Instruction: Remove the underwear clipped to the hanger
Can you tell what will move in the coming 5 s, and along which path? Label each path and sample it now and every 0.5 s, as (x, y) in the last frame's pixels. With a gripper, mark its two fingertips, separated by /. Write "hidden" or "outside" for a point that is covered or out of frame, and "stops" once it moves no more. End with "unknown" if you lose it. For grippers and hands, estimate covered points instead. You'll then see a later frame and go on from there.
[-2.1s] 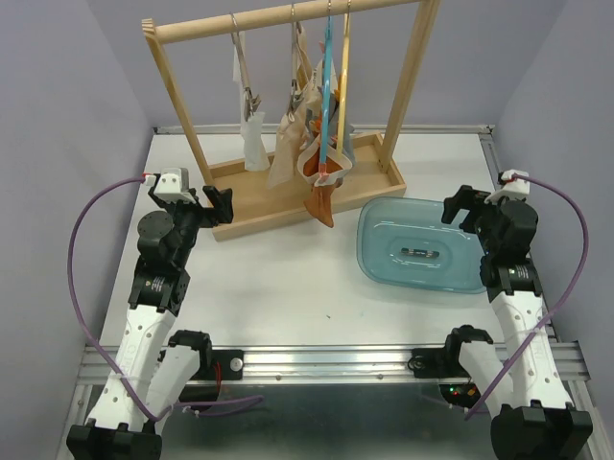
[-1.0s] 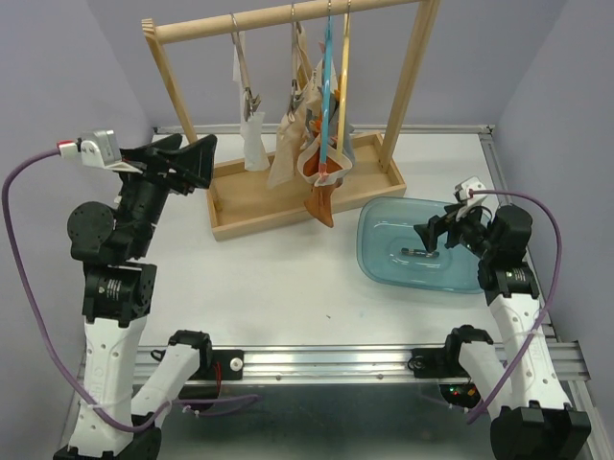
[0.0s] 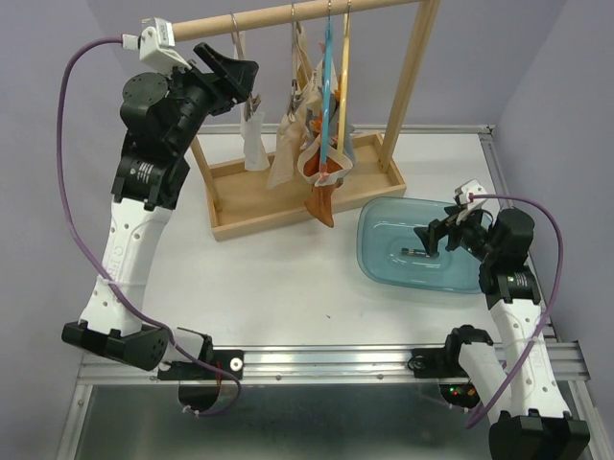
beige clip hanger: (244, 69) (244, 69) (244, 68) (242, 67) (240, 67) (239, 65) (242, 59) (243, 55) (239, 57) (230, 79) (230, 145)
white underwear: (250, 117) (252, 116) (251, 114) (250, 112) (249, 109) (247, 107) (254, 102) (256, 90) (252, 94) (245, 113) (240, 171)
robot's left gripper: (229, 73)/(254, 62) (229, 72)/(255, 62) (229, 70)/(254, 62) (229, 69)/(249, 64) (227, 68)/(244, 63) (230, 65)/(245, 63) (240, 70)/(253, 69) (242, 64)/(247, 64) (237, 65)/(242, 65) (228, 85)/(233, 85) (226, 162)/(230, 162)

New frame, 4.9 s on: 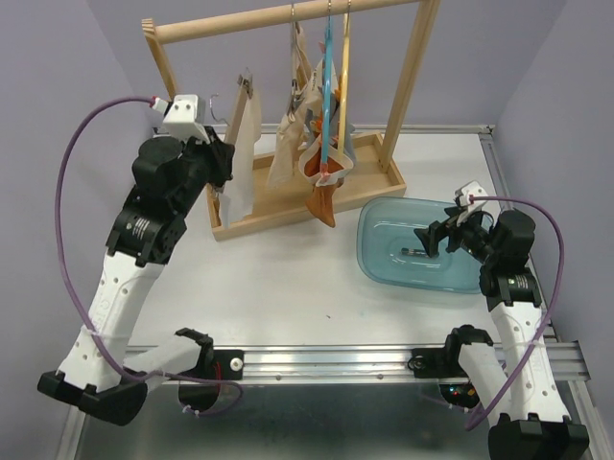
beige clip hanger: (231, 133) (224, 194) (265, 240) (290, 261) (309, 265) (318, 265) stops
white underwear: (241, 161) (239, 213) (270, 264) (290, 283) (306, 290) (312, 289) stops
robot's left gripper: (228, 147)/(232, 147) (221, 207)/(225, 208) (256, 251)/(260, 252) (279, 270)/(282, 272) (298, 275)/(300, 277) (309, 272)/(311, 275) stops
robot's right gripper: (414, 228)/(443, 209) (406, 242)/(430, 217) (399, 265)/(412, 232) (392, 269)/(393, 232) (376, 273)/(368, 236) (370, 271)/(361, 236) (367, 273)/(358, 241) (365, 271)/(358, 246) (364, 264)/(359, 248) (363, 262)/(360, 251) (364, 262)/(359, 245)

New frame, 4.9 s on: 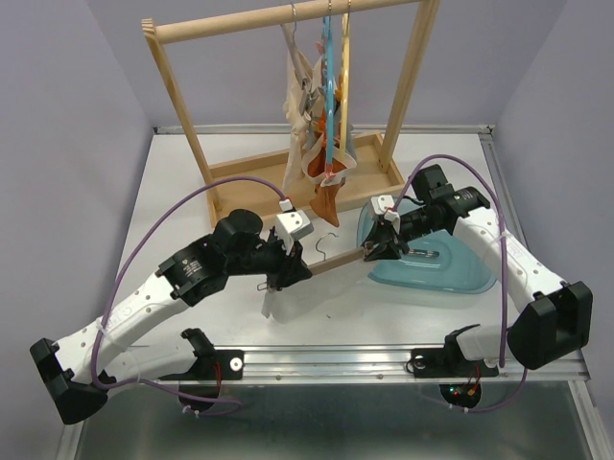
beige clip hanger: (321, 264) (321, 265) (322, 265) (325, 266) (327, 267) (328, 267) (330, 268) (333, 269) (341, 269) (344, 268) (345, 266)
white underwear: (315, 288) (315, 288) (310, 291) (294, 301) (279, 310) (278, 310) (279, 311) (281, 311) (283, 310) (285, 308) (288, 305)
robot's left gripper: (309, 271)/(312, 274) (310, 272)/(312, 275) (309, 271)/(311, 274) (311, 272)/(313, 275) (316, 272)/(318, 275) (317, 270)/(319, 274) (316, 269)/(319, 274) (304, 242)/(319, 270) (288, 234)/(307, 267) (273, 234)/(294, 269) (275, 244)/(292, 282)
robot's right gripper: (363, 260)/(360, 249) (366, 260)/(361, 238) (367, 255)/(365, 244) (368, 262)/(361, 230) (346, 268)/(337, 240) (345, 271)/(340, 258) (345, 268)/(344, 264) (354, 269)/(353, 265) (360, 270)/(359, 266) (363, 269)/(362, 265) (364, 268)/(364, 264)

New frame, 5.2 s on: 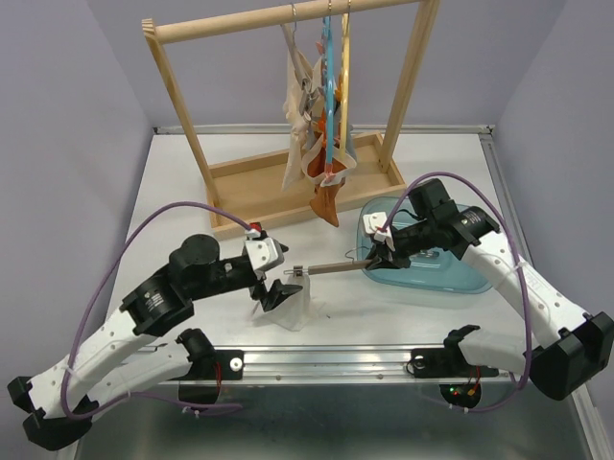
beige clip hanger: (345, 265) (345, 265) (346, 265) (346, 264) (346, 264) (346, 264) (346, 264) (346, 264) (346, 262) (343, 258) (329, 258)
robot's left gripper: (289, 250)/(303, 287) (293, 254)/(303, 289) (301, 265)/(304, 275) (301, 267)/(303, 275) (293, 250)/(305, 287) (302, 243)/(315, 280) (313, 243)/(324, 278) (322, 246)/(332, 277) (335, 268)/(335, 268) (327, 266)/(328, 269) (310, 269)/(312, 272)
robot's right gripper: (365, 267)/(364, 263) (365, 267)/(364, 264) (365, 267)/(364, 263) (365, 265)/(364, 261) (365, 265)/(364, 261) (365, 265)/(364, 261) (365, 265)/(364, 261) (364, 265)/(363, 262) (364, 265)/(363, 261) (367, 281)/(361, 247) (396, 247)/(407, 207)

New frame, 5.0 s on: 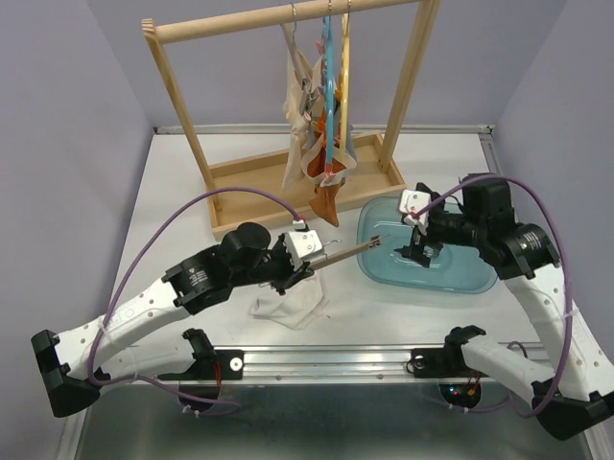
beige clip hanger: (331, 258) (307, 245) (283, 224) (261, 203) (252, 178) (221, 126) (231, 95) (215, 72) (209, 61) (206, 57) (207, 97)
robot's left gripper: (312, 269)/(313, 272) (293, 266)/(295, 269) (269, 250)/(271, 254) (247, 222)/(251, 225) (248, 198)/(252, 200) (225, 140)/(229, 141) (233, 112)/(237, 112) (219, 87)/(222, 87) (213, 75)/(217, 74) (210, 69)/(214, 69) (186, 80)/(220, 74)
robot's right gripper: (394, 248)/(403, 209) (408, 247)/(423, 207) (395, 277)/(402, 241) (391, 284)/(396, 247) stops

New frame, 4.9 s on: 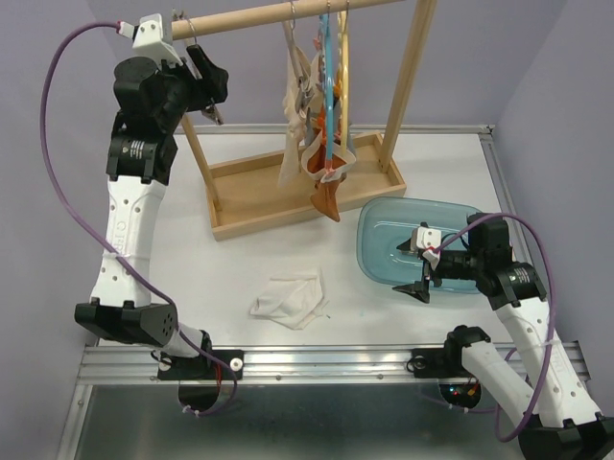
beige clip hanger: (199, 66) (230, 182) (268, 318) (272, 326) (273, 330) stops
robot's left gripper: (194, 77)/(225, 71) (176, 94)/(214, 89) (185, 115)/(222, 112) (201, 149)/(235, 149) (196, 170)/(230, 172) (170, 190)/(207, 190) (171, 197)/(208, 197) (173, 199)/(209, 199) stops
robot's right gripper: (391, 287)/(396, 248) (391, 288)/(395, 250) (388, 290)/(390, 253) (387, 291)/(387, 254) (351, 313)/(330, 284) (302, 331)/(283, 313) (289, 321)/(276, 306) (287, 321)/(277, 310) (287, 325)/(276, 313) (288, 327)/(278, 316) (289, 327)/(281, 318)

